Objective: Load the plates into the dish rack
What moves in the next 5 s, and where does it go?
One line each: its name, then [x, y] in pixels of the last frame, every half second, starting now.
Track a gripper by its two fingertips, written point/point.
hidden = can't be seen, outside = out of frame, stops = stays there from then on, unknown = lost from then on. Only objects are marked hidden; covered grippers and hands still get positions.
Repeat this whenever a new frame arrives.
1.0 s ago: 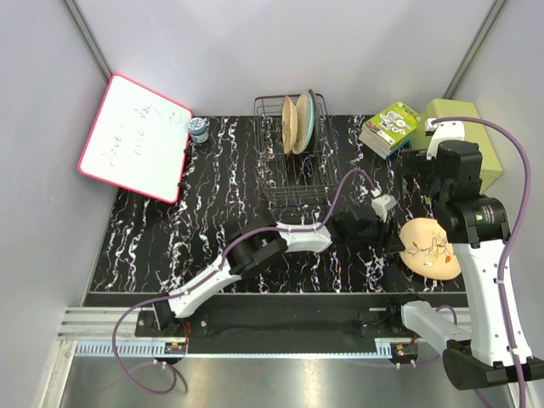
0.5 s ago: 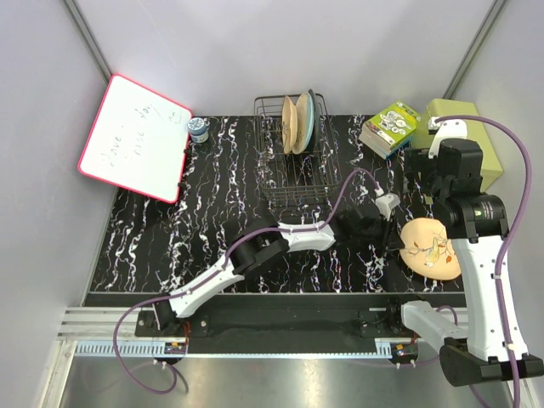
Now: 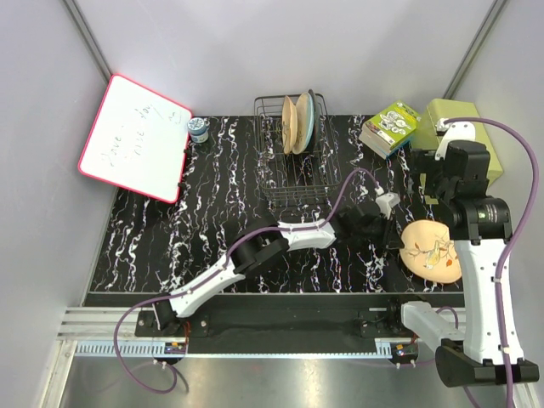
beige plate with bird and leaf pattern: [432, 251] [390, 249] [387, 248] [387, 248] [395, 252] [395, 260] [353, 243] [327, 244] [322, 243] stops
robot's left gripper: [399, 243]/[402, 244] [360, 228]/[361, 229] [323, 230]/[334, 236] [345, 243]/[357, 250] [360, 248]/[367, 250] [369, 250]/[369, 250] [325, 227]/[325, 227] [301, 227]/[301, 227] [298, 221]/[298, 221] [300, 218]/[300, 218] [301, 217]/[301, 217]
robot's right gripper: [418, 177]/[456, 177] [409, 200]/[446, 198] [388, 229]/[419, 220] [406, 217]/[441, 214] [406, 212]/[441, 212] [403, 211]/[437, 212] [373, 219]/[401, 211] [355, 222]/[368, 209] [351, 225]/[354, 212] [334, 232]/[333, 219] [329, 236]/[329, 226]

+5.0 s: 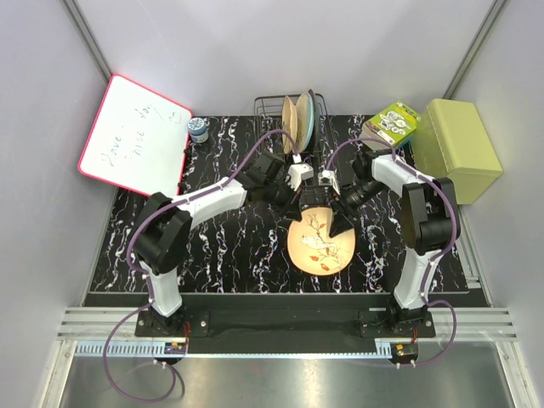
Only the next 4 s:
beige plate with bird and leaf pattern: [320, 241] [320, 241] [325, 186] [276, 103] [262, 92] [276, 90] [279, 101] [281, 112] [283, 123]
robot's left gripper: [301, 217]/[301, 217] [295, 209]/[300, 214] [207, 167]/[236, 185] [192, 185]/[221, 193] [187, 195]/[215, 202] stops
robot's right gripper: [329, 236]/[329, 227] [330, 230]/[330, 229] [339, 177]/[341, 176] [288, 95]/[291, 94] [269, 94]/[271, 93] [285, 95]/[287, 94] [283, 111]/[286, 111] [281, 122]/[284, 121] [276, 116]/[286, 113]

